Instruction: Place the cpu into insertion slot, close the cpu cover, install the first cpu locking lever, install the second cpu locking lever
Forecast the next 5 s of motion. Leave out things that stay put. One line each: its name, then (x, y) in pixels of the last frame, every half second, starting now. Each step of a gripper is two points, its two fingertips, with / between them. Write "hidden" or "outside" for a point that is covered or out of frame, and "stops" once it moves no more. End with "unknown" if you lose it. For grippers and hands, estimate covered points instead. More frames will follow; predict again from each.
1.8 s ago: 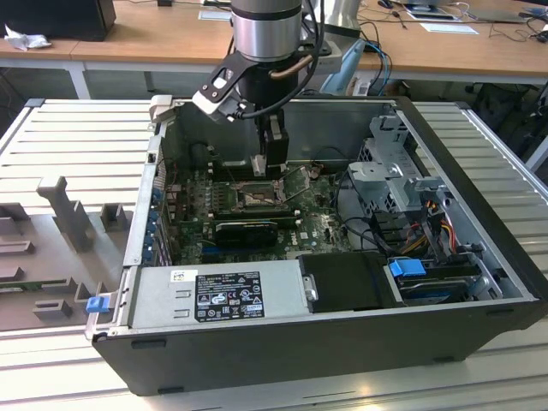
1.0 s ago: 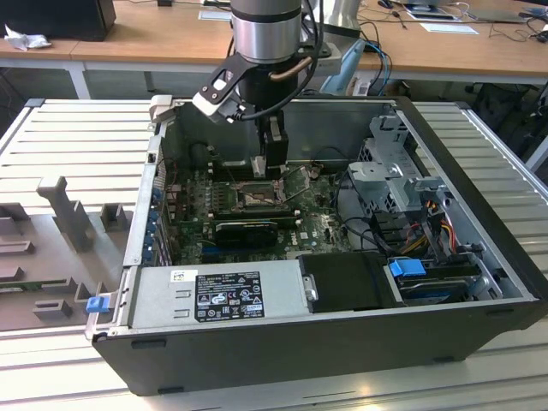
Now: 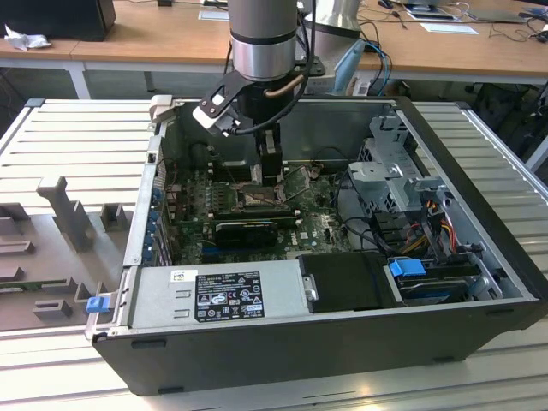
silver CPU chip: (265, 176) (264, 181) (261, 184) (259, 187) (259, 189) (258, 190) stops
gripper: (269, 186)/(266, 168) (267, 192)/(265, 174) (263, 195)/(261, 177) (261, 195)/(259, 178) (260, 198)/(258, 181) (260, 203)/(258, 186) (259, 204)/(258, 187) (259, 205)/(258, 188) (259, 206)/(257, 187) (259, 205)/(258, 185) (259, 198)/(258, 188)

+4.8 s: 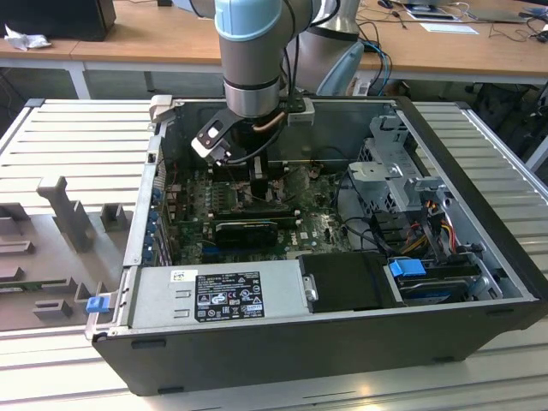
gripper: (259, 201)/(258, 185) (259, 194)/(259, 190) (259, 190)/(259, 190) (259, 187)/(259, 186) (266, 186)/(266, 186) (267, 185)/(267, 185) (267, 182)/(267, 181) (270, 180)/(270, 179) stops

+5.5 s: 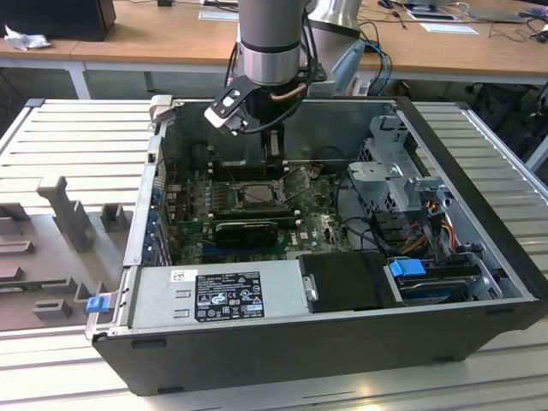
gripper: (272, 174)/(272, 174) (273, 173)/(273, 173) (274, 171)/(274, 171) (279, 171)/(279, 170) (281, 171)/(281, 170) (283, 171)/(283, 170) (288, 170)/(288, 170) (294, 170)/(294, 170) (296, 170)/(296, 170) (300, 170)/(300, 170) (302, 170)/(302, 170)

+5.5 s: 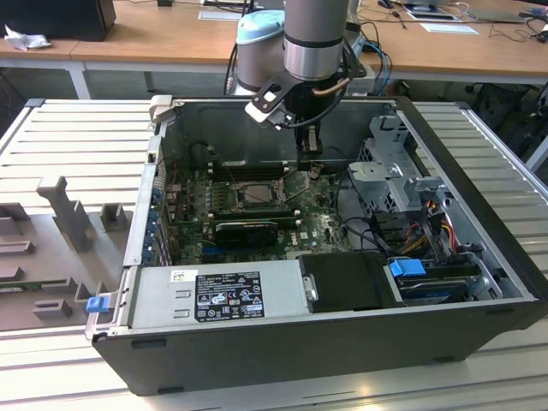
gripper: (303, 170)/(303, 170) (305, 170)/(305, 170) (306, 170)/(306, 170) (307, 170)/(307, 170) (311, 171)/(311, 170) (316, 172)/(316, 171) (319, 176)/(319, 176) (315, 180)/(315, 180) (312, 180)/(312, 180) (309, 180)/(308, 180) (304, 180)/(304, 180)

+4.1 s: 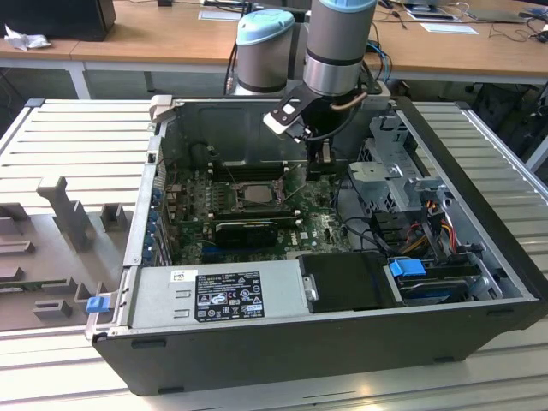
metal CPU socket cover: (294, 182) (290, 180) (287, 179) (283, 178) (282, 178) (281, 178) (280, 178) (279, 178) (278, 178) (276, 179) (268, 185)
gripper: (312, 180)/(312, 180) (307, 180)/(307, 180) (304, 180)/(304, 180) (301, 180)/(301, 180) (298, 180)/(298, 180) (296, 180)/(296, 180) (294, 180)/(294, 180) (291, 180)/(291, 180) (289, 181)/(289, 180) stops

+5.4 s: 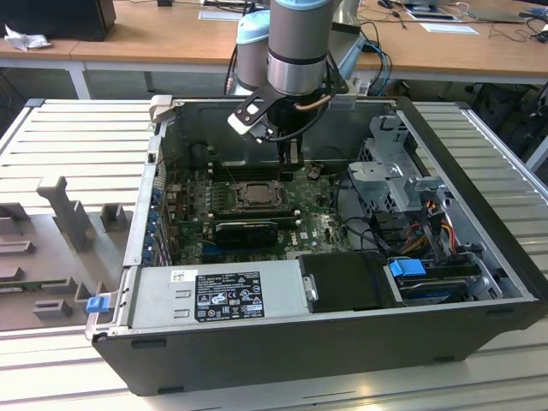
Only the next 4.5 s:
gripper: (285, 181)/(285, 180) (284, 181)/(284, 180) (282, 181)/(282, 180) (275, 181)/(275, 181) (267, 182)/(267, 182) (263, 182)/(263, 182) stops

